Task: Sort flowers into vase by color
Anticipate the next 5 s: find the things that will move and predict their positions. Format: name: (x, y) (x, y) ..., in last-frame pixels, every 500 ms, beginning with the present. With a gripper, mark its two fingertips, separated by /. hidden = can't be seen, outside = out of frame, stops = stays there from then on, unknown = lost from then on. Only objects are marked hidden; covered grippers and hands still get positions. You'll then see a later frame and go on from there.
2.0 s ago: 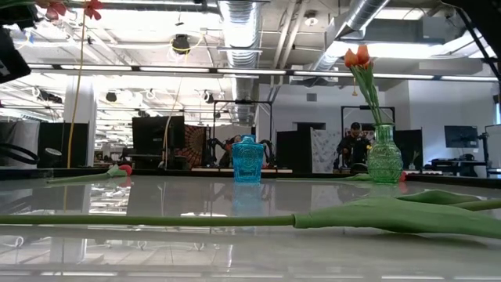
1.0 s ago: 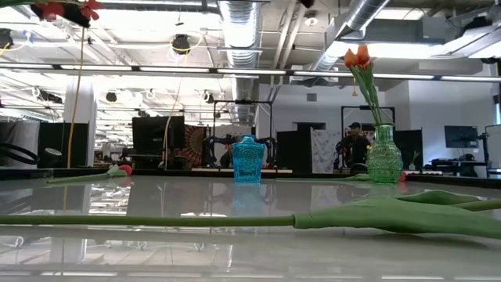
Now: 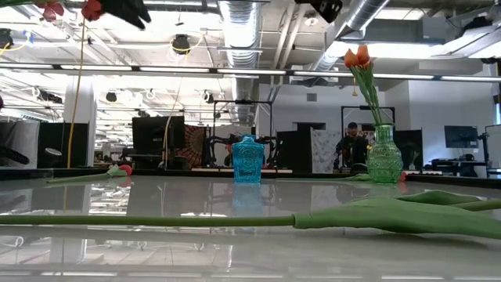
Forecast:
red tulip: (99, 175) (99, 175) (99, 175) (99, 175) (99, 175) (99, 175) (134, 132) (192, 60) (243, 36) (250, 63) (251, 77)
robot's left gripper: (146, 29)/(150, 24) (137, 96)/(144, 95) (118, 124)/(130, 125) (100, 159)/(116, 160) (95, 181)/(111, 181) (92, 184)/(108, 183) (109, 178)/(110, 178) (194, 64)/(194, 64) (243, 42)/(243, 42) (253, 67)/(253, 67) (253, 79)/(253, 79)
robot's right gripper: outside (332, 21)/(332, 22) (351, 14)/(350, 15) (351, 15)/(350, 16) (351, 14)/(351, 15) (348, 17)/(348, 18) (347, 17)/(347, 18) outside outside outside outside

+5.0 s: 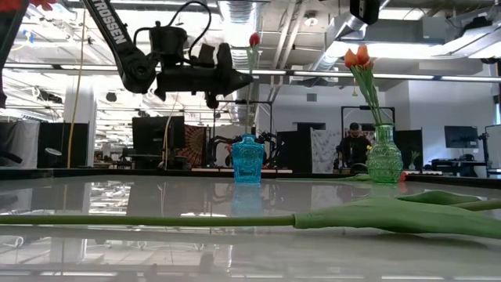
red tulip: (251, 77) (256, 88) (259, 92) (259, 97) stops
red tulip: (337, 218) (337, 218) (337, 218) (337, 218) (337, 218) (337, 218) (337, 218) (337, 218) (337, 218) (337, 218) (359, 183)
robot's left gripper: (253, 79)/(253, 79) (258, 94)/(258, 94) (260, 95)/(262, 92) (255, 104)/(259, 99) (216, 110)/(220, 106) (213, 86)/(213, 79) (217, 74)/(214, 67) (215, 76)/(212, 68) (214, 77)/(209, 70) (213, 77)/(209, 71) (219, 71)/(215, 63)
robot's right gripper: outside outside outside outside outside (322, 23)/(322, 25) (333, 11)/(330, 20) (296, 44)/(273, 84) (276, 107)/(256, 131) (236, 250)/(232, 227) (317, 198)/(317, 198)

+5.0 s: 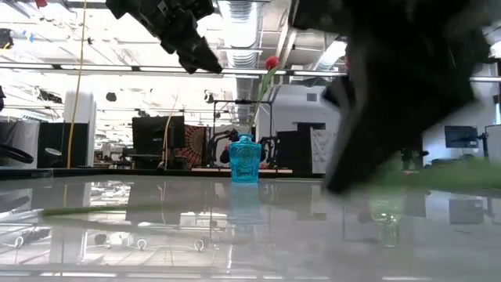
red tulip: (359, 183) (332, 69) (269, 41) (248, 25) (244, 27) (245, 22) (245, 16) (241, 9) (243, 19) (244, 28) (244, 37)
robot's left gripper: (219, 71)/(215, 63) (230, 46)/(228, 33) (216, 44)/(217, 27) (223, 37)/(225, 19) (224, 24)/(225, 4) (226, 26)/(227, 5) (226, 13)/(226, 9) (224, 9)/(224, 9) (242, 21)/(242, 21) (253, 1)/(253, 1) (240, 16)/(240, 16)
robot's right gripper: (317, 198)/(317, 198) (314, 72)/(314, 72) (256, 39)/(256, 39) (236, 22)/(236, 21) (236, 25)/(235, 25) (232, 19)/(232, 19) (231, 16)/(231, 16) (227, 8)/(226, 3) outside outside/(314, 11) outside

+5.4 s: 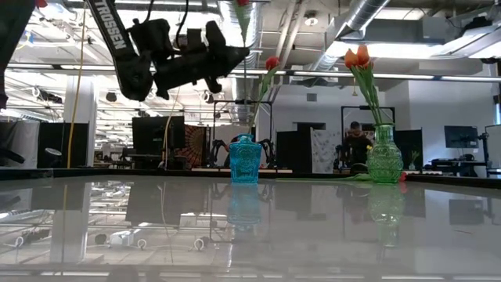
red tulip: (244, 44) (244, 54) (243, 59) (247, 63) (254, 69) (260, 80) (266, 87) stops
robot's left gripper: (249, 50)/(249, 50) (250, 60)/(250, 60) (246, 69)/(246, 69) (250, 67)/(250, 67) (258, 75)/(258, 75) (262, 85)/(262, 85) (263, 90)/(264, 89) (255, 94)/(254, 87) (239, 99)/(240, 91) (256, 118)/(260, 114) (260, 133)/(266, 128)

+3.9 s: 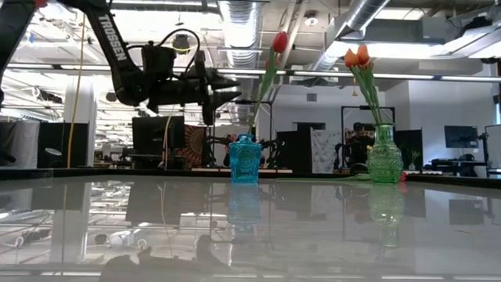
robot's left gripper: (242, 91)/(241, 83) (253, 118)/(257, 113) (261, 132)/(266, 127) (252, 136)/(258, 132) (260, 133)/(267, 130) (241, 119)/(247, 117) (237, 114)/(242, 112) (246, 111)/(252, 108) (252, 110)/(258, 107) stops
robot's right gripper: outside outside outside outside outside (321, 6)/(325, 19) outside (366, 9)/(372, 13) (341, 91)/(346, 95) (339, 144)/(344, 146) (335, 156)/(338, 156)

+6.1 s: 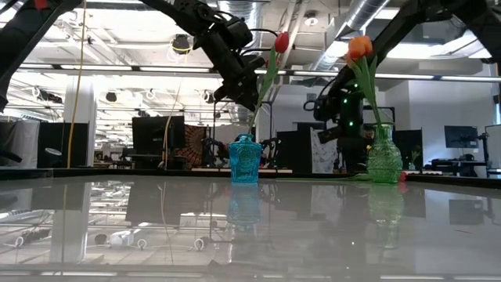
red tulip: (351, 178) (351, 178) (353, 178) (345, 159) (332, 118) (330, 74) (332, 24) hidden hidden hidden hidden
robot's left gripper: (255, 109)/(259, 106) (255, 109)/(259, 106) (252, 111)/(257, 108) (252, 111)/(257, 108) (252, 111)/(257, 108) (252, 111)/(257, 108) (240, 93)/(245, 89) (233, 27)/(235, 18) outside outside outside
robot's right gripper: (348, 176)/(349, 175) (342, 182)/(340, 180) (345, 187)/(344, 186) (339, 171)/(339, 171) (319, 120)/(319, 120) (316, 72)/(316, 72) (318, 19)/(318, 18) outside outside outside outside

